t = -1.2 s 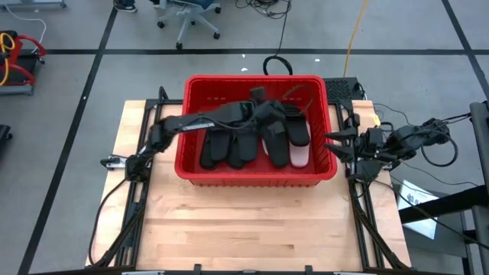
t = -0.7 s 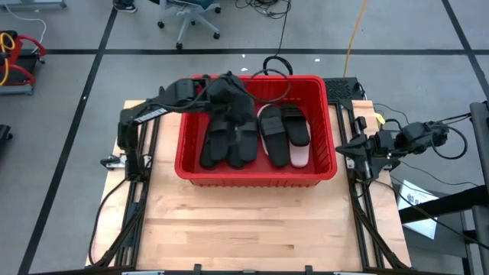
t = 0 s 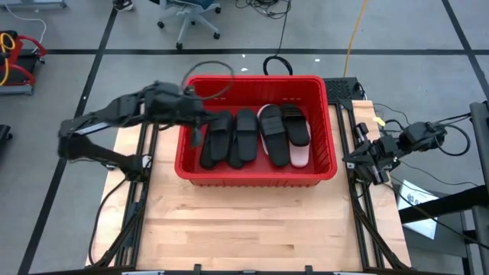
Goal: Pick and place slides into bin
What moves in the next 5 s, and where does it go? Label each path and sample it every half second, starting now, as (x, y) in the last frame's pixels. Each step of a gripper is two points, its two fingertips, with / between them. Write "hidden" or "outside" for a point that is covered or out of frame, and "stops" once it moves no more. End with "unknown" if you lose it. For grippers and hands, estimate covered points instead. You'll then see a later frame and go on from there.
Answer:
left gripper: (216, 118)/(216, 115) (186, 123)/(186, 121) (164, 129)/(164, 127) (163, 136)/(163, 135) (169, 142)/(169, 141) (170, 153)/(170, 151) (171, 167)/(171, 165) (171, 182)/(172, 180) (166, 196)/(168, 195) (165, 199)/(166, 198) (163, 202)/(165, 201)
right gripper: (342, 159)/(342, 160) (341, 160)/(341, 162) (338, 162)/(338, 163) (331, 170)/(331, 171) (329, 183)/(329, 185) (342, 204)/(344, 205) (355, 219)/(357, 220) stops

